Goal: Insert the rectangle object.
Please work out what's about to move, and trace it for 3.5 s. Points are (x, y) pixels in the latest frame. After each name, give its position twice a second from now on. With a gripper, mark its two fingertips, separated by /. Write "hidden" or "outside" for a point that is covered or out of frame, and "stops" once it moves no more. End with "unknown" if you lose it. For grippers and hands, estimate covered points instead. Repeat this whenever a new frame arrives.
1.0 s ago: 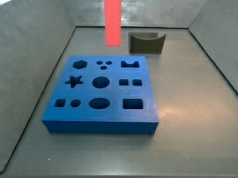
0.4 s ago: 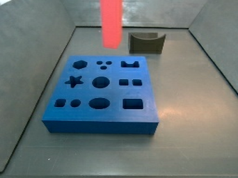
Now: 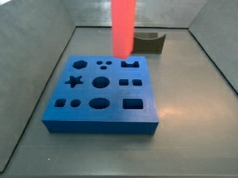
red rectangular peg: (123, 17) (130, 27) (127, 31) (125, 33) (127, 44) (133, 63) (135, 75) (134, 86)
white robot gripper: outside (142, 2)/(121, 0) (139, 13)/(122, 7) (133, 17)/(127, 9) (132, 31)/(131, 21) (139, 55)/(137, 43) (141, 70)/(139, 57) (140, 82)/(138, 69)

